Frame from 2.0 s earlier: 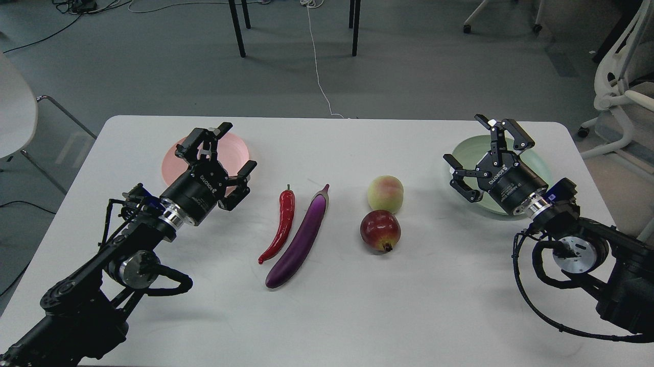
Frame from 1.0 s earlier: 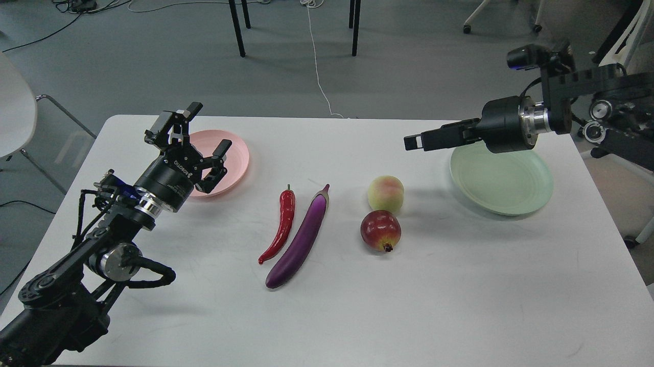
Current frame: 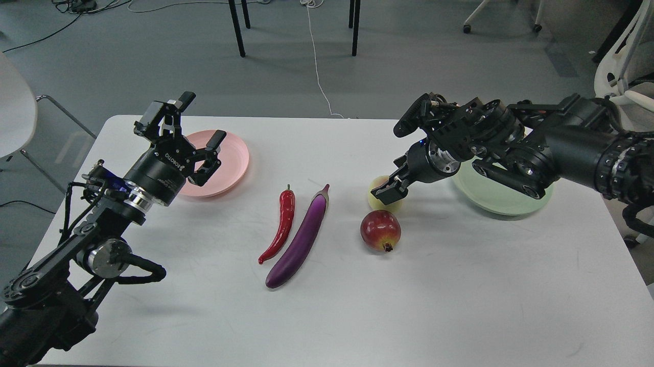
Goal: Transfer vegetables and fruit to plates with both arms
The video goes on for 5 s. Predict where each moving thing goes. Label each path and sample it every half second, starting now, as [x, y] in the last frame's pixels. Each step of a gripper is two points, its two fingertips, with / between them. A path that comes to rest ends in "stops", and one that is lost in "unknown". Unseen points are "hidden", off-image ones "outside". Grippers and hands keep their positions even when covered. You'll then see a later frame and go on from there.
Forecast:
yellow-green peach: [385, 194] [385, 194] [386, 194] [391, 179] [486, 131] [516, 163] [509, 168] [502, 177] [499, 180] stops
robot's left gripper: [194, 96]/[225, 132] [194, 95]/[226, 131] [189, 88]/[222, 124] [186, 84]/[220, 120] [187, 80]/[223, 116] [192, 80]/[227, 117] [190, 80]/[225, 117] [188, 79]/[223, 116] stops
robot's right gripper: [375, 194]/[396, 167] [371, 198]/[393, 173] [377, 198]/[393, 180] [386, 180]/[395, 171] [481, 128]/[493, 120] [512, 161]/[524, 154] [502, 167]/[518, 156] [496, 179]/[513, 168] [491, 181]/[509, 169] [490, 183]/[518, 165] [479, 143]/[510, 121]

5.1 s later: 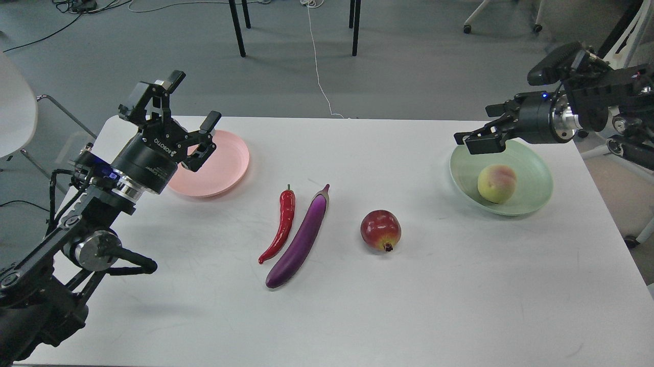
red pomegranate: [380, 230] [380, 230] [380, 230] [380, 230] [385, 212] [441, 139] [524, 124] [520, 128] [526, 134] [532, 134] [512, 142]
robot's left gripper: [184, 75]/[220, 113] [182, 72]/[218, 111] [176, 78]/[212, 117] [173, 78]/[208, 117] [170, 77]/[207, 115] [174, 78]/[210, 116] [181, 80]/[218, 118] [178, 83]/[214, 120] stops
robot's right gripper: [456, 140]/[485, 115] [386, 212]/[404, 180] [364, 242]/[378, 208] [359, 242]/[372, 211] [367, 231]/[372, 219] [440, 130]/[449, 120] [509, 123]/[520, 113] [506, 126]/[517, 117] [514, 137]/[530, 126] [512, 135]/[539, 119] [508, 137]/[545, 116]

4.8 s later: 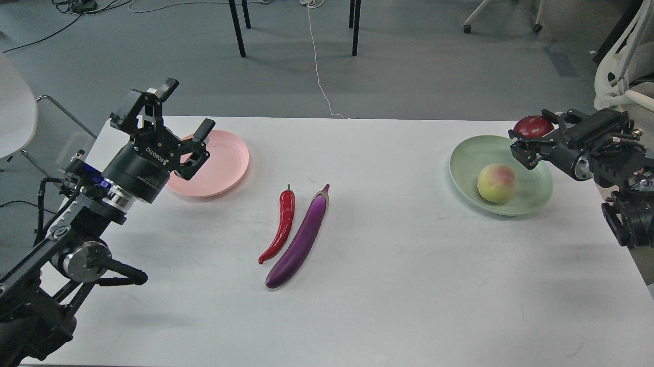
red pomegranate: [532, 134] [492, 151] [506, 148] [501, 144] [492, 141] [505, 143] stops
robot's left gripper: [178, 84]/[214, 121] [177, 83]/[213, 121] [174, 79]/[211, 118] [201, 84]/[228, 123] [284, 164]/[265, 158] [325, 181]/[303, 146] [348, 246]/[331, 210] [325, 245]/[306, 214] [318, 250]/[299, 220] [324, 249]/[311, 228] [320, 253]/[308, 233]
robot's right gripper: [509, 138]/[546, 117] [504, 132]/[541, 110] [534, 34]/[563, 54] [513, 11]/[492, 59] [557, 106]/[530, 151] [569, 97]/[539, 143] [582, 103]/[552, 148] stops

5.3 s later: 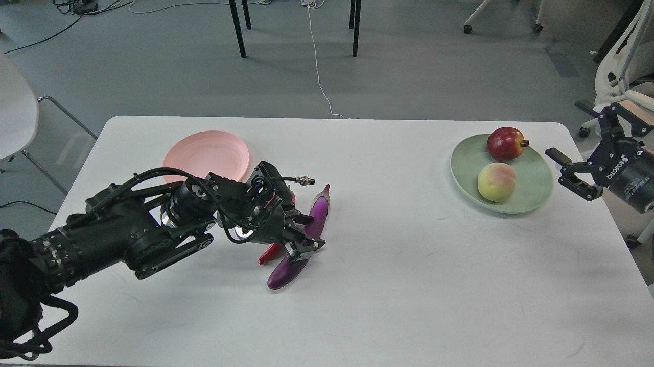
purple eggplant: [304, 240] [301, 240] [300, 240] [299, 237] [287, 204] [272, 160] [217, 144] [188, 156] [179, 168] [180, 169] [185, 169]
robot's left gripper: [318, 253]/[306, 233] [316, 251]/[303, 229] [312, 251]/[299, 230] [308, 240]/[306, 236] [327, 223]/[324, 219] [306, 164]/[303, 160] [195, 136]/[190, 134] [200, 155]/[194, 153] [193, 162]/[179, 159] [198, 162]/[166, 156] [220, 108]/[186, 97]

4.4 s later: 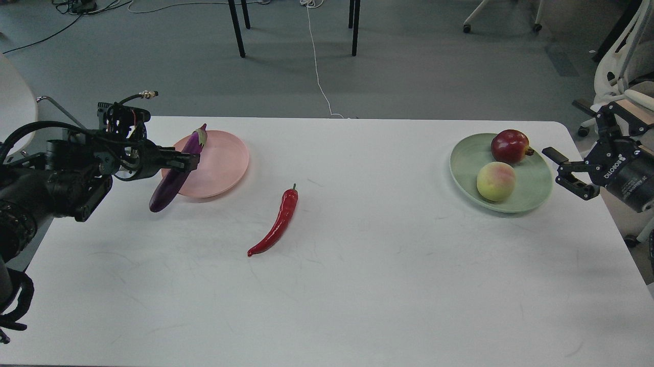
purple eggplant: [180, 169] [184, 169] [189, 169] [193, 168] [192, 168] [192, 168] [192, 168] [192, 168] [191, 169] [188, 170] [185, 170]
red chili pepper: [280, 222] [280, 222] [280, 222] [280, 222] [280, 222] [279, 221] [270, 205] [238, 150] [221, 137] [225, 153] [227, 165]
robot's left gripper: [199, 162]/[168, 157] [210, 116]/[176, 107] [321, 159]/[298, 132] [305, 220]/[283, 193] [292, 218]/[269, 194] [293, 228]/[272, 206] [284, 215]/[281, 211] [267, 152]/[264, 149] [227, 136]/[222, 135] [231, 148]/[215, 145] [234, 149]/[205, 144]

